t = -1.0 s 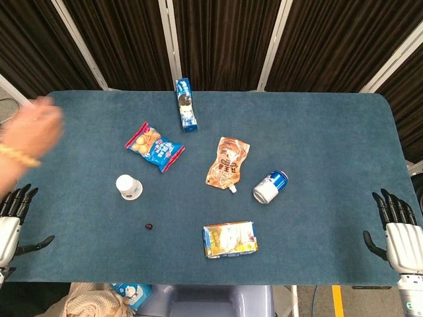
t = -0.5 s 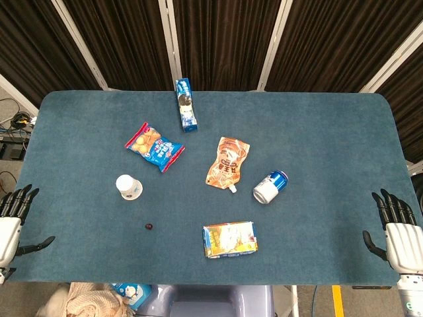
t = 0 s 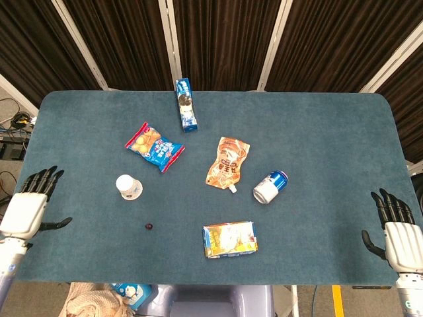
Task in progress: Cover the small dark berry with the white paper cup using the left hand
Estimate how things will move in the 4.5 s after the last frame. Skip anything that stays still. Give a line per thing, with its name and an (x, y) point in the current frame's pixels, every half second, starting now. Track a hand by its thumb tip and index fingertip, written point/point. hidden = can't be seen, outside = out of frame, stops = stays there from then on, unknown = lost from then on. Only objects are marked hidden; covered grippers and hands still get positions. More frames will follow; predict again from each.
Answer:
white paper cup: (129, 188) (129, 188) (129, 188) (130, 188) (138, 196) (154, 213) (154, 226) (149, 226) stops
left robot hand: (71, 219)/(63, 170) (106, 196)/(104, 155) (121, 196)/(121, 163) (125, 196)/(124, 171) (133, 203)/(131, 181) (146, 220)/(148, 197) (147, 233)/(150, 210) (142, 235)/(146, 209) (136, 237)/(144, 198) (129, 235)/(135, 189)

